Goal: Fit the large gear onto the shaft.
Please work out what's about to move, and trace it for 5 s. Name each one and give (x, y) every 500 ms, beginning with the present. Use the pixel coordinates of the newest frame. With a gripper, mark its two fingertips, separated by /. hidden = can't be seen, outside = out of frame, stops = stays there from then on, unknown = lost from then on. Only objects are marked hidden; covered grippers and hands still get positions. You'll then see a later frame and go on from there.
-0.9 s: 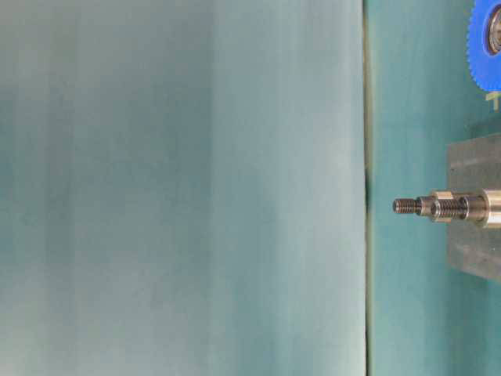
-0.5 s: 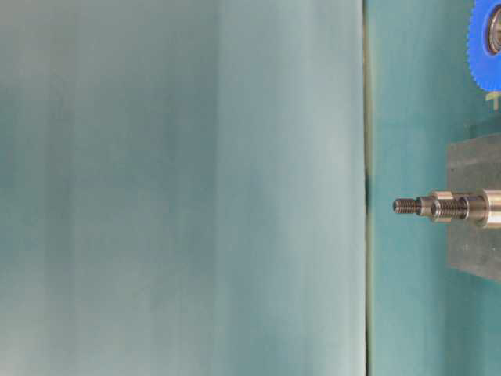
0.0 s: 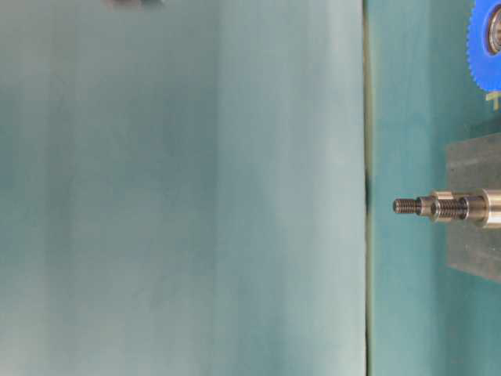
large blue gear: (498, 41) (498, 41) (498, 41) (498, 41) (494, 42) (473, 50) (379, 136) (380, 195) (395, 204) (398, 204) (413, 205)
left gripper: outside (430, 23)/(425, 16) (463, 28)/(458, 21) (497, 34)/(491, 27) (495, 30)/(495, 24) (472, 40)/(468, 32) (370, 132)/(366, 125) (371, 192)/(365, 183) (387, 201)/(381, 193) (389, 202)/(384, 193) (379, 214)/(369, 198)
right gripper: outside outside outside outside outside (373, 374)/(366, 371) (382, 365)/(373, 356) (387, 365)/(376, 354) (392, 369)/(380, 357) (401, 374)/(394, 369) outside

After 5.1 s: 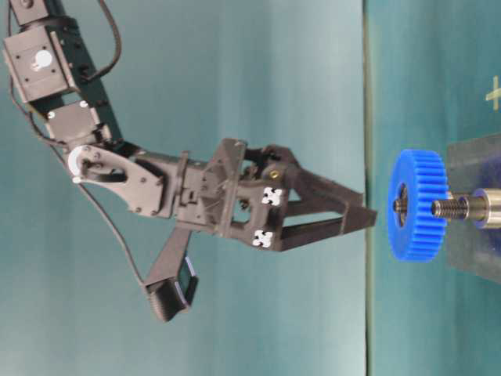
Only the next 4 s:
left gripper: (376, 218)/(365, 200) (399, 214)/(384, 199) (407, 226)/(397, 211) (407, 234)/(400, 223) (390, 230)/(382, 219) (301, 202)/(294, 189) (259, 122)/(260, 115) (266, 86)/(272, 78) outside

